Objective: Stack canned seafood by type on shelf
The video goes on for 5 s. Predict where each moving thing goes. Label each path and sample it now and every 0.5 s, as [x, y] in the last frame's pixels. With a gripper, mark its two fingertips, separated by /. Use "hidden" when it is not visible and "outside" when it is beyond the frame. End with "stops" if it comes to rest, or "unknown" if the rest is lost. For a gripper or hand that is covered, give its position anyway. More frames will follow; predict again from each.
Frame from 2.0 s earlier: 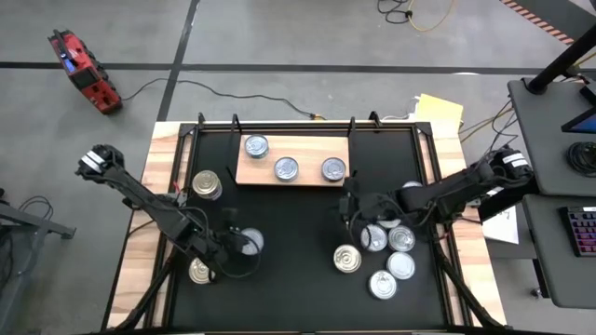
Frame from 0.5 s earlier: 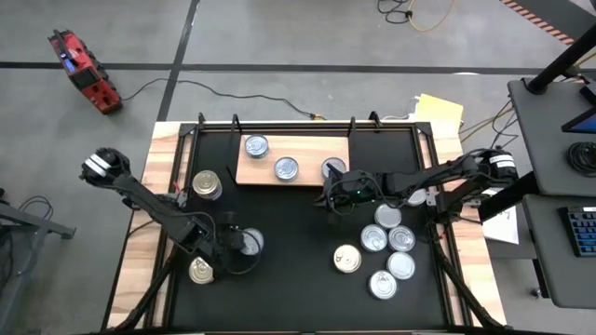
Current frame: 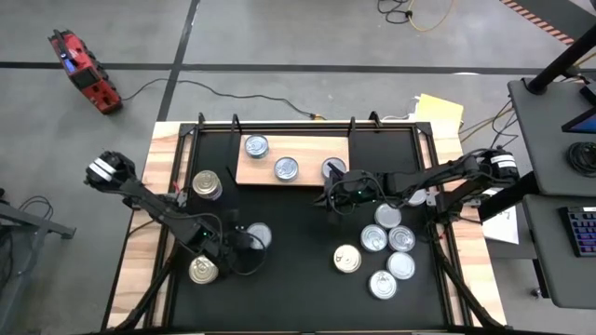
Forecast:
silver can: [259, 236] [261, 232] [262, 231] [262, 231] [265, 232] [269, 235] [272, 237] [276, 237] stops
left gripper: [254, 225]/[250, 251] [256, 221]/[253, 248] [253, 219]/[251, 253] [250, 219]/[248, 256] [254, 222]/[252, 255] [260, 225]/[257, 254] [264, 227]/[260, 253] [266, 229]/[262, 253] [266, 231]/[263, 254] [265, 231]/[260, 254] [256, 227]/[253, 250]
right gripper: [328, 163]/[312, 202] [319, 166]/[307, 210] [302, 182]/[297, 223] [292, 198]/[292, 235] [292, 203]/[292, 239] [293, 202]/[292, 240] [293, 199]/[291, 240] [294, 197]/[289, 239] [293, 208]/[287, 241] [291, 222]/[286, 244] [291, 226]/[287, 245]

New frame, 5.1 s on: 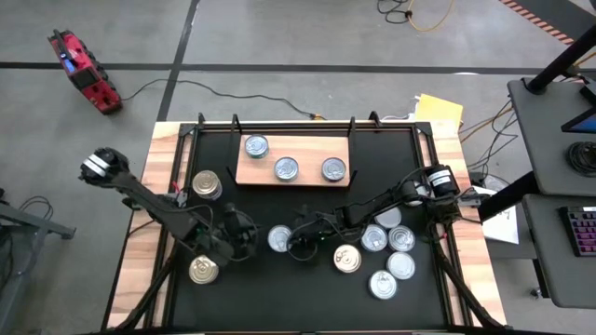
silver can: [280, 238] [280, 239] [281, 240] [282, 241] [282, 242] [282, 242] [283, 242] [283, 242] [285, 233] [288, 221] [295, 196]
left gripper: [254, 226]/[251, 249] [253, 225]/[251, 246] [259, 229]/[256, 246] [266, 235]/[261, 246] [273, 240]/[266, 244] [276, 243]/[270, 245] [279, 244]/[273, 246] [281, 246]/[276, 247] [283, 235]/[278, 238] [285, 222]/[281, 227] [290, 198]/[288, 203]
right gripper: [292, 226]/[287, 245] [292, 228]/[288, 245] [293, 229]/[288, 245] [294, 231]/[289, 246] [295, 231]/[290, 246] [296, 231]/[291, 246] [298, 230]/[292, 246] [299, 229]/[293, 246] [301, 223]/[298, 242] [305, 216]/[304, 236] [316, 214]/[324, 231]

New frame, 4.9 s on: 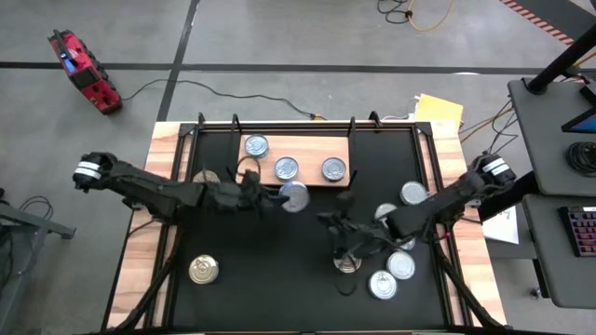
silver can: [294, 196] [298, 196] [299, 195] [300, 195] [301, 196] [305, 189] [317, 175] [322, 172] [326, 172] [330, 172] [331, 170]
left gripper: [290, 198]/[288, 204] [293, 196]/[292, 202] [294, 195]/[293, 200] [295, 196]/[294, 201] [297, 197]/[295, 202] [293, 188]/[296, 196] [285, 178]/[287, 195] [279, 174]/[282, 192] [274, 172]/[278, 189] [269, 170]/[275, 187] [268, 169]/[274, 186]
right gripper: [316, 215]/[324, 232] [316, 211]/[325, 227] [311, 205]/[320, 220] [308, 201]/[315, 214] [304, 197]/[310, 208] [307, 189]/[311, 198] [319, 174]/[321, 184] [321, 171]/[323, 180] stops

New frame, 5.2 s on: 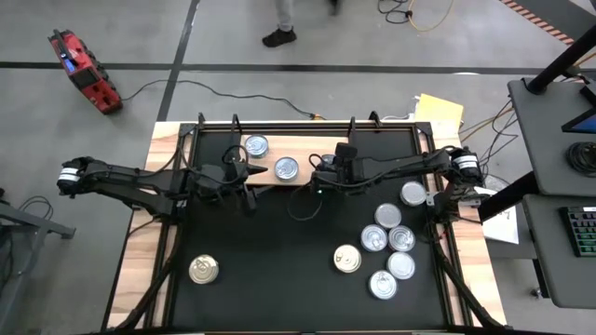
left gripper: [268, 169]/[274, 186] [268, 169]/[274, 186] [268, 169]/[274, 186] [268, 169]/[274, 186] [268, 169]/[274, 186] [268, 170]/[274, 187] [269, 180]/[274, 198] [272, 194]/[275, 212] [275, 208]/[276, 226] [276, 212]/[277, 228] [275, 217]/[276, 232]
right gripper: [319, 166]/[321, 176] [320, 165]/[322, 175] [321, 165]/[323, 176] [323, 166]/[323, 178] [325, 159]/[322, 177] [327, 156]/[322, 178] [329, 169]/[324, 191] [331, 188]/[326, 210] [332, 206]/[328, 229] [334, 210]/[327, 230] [335, 211]/[327, 230]

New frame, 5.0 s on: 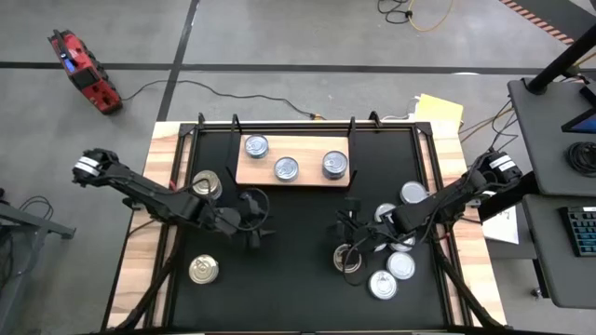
gold can: [208, 185] [208, 185] hidden hidden hidden hidden hidden hidden hidden [233, 218] [233, 219]
left gripper: [275, 217]/[276, 232] [238, 205]/[238, 227] [228, 190]/[228, 215] [220, 179]/[219, 205] [219, 178]/[217, 204] [218, 178]/[215, 203] [227, 188]/[223, 214] [237, 199]/[230, 225] [242, 207]/[235, 233] stops
right gripper: [335, 211]/[327, 230] [335, 211]/[327, 230] [335, 211]/[327, 230] [335, 211]/[327, 230] [335, 211]/[327, 230] [335, 211]/[327, 230] [335, 211]/[327, 230] [335, 211]/[327, 230] [333, 206]/[323, 225] [326, 201]/[315, 221] [316, 201]/[305, 221]

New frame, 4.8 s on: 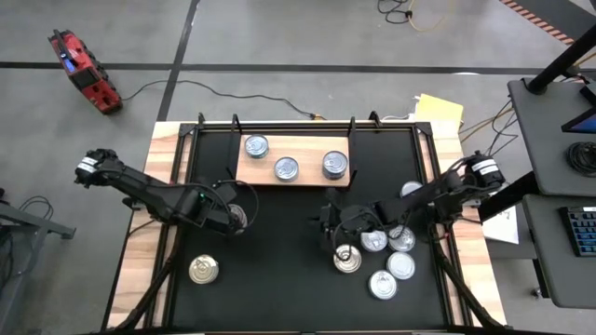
gold can: [233, 219] [233, 219] [233, 219] [240, 222] [252, 225] stops
left gripper: [241, 207]/[233, 233] [241, 207]/[231, 233] [241, 207]/[230, 234] [245, 209]/[235, 237] [255, 211]/[245, 239] [256, 211]/[247, 241] [254, 209]/[245, 242] [247, 208]/[237, 242] [241, 213]/[233, 244] [241, 221]/[245, 241] [250, 228]/[245, 239]
right gripper: [319, 201]/[308, 220] [312, 202]/[301, 223] [305, 203]/[294, 226] [302, 203]/[292, 228] [302, 204]/[291, 229] [302, 204]/[290, 227] [291, 206]/[281, 226] [277, 210]/[268, 226] [273, 210]/[265, 222] stops

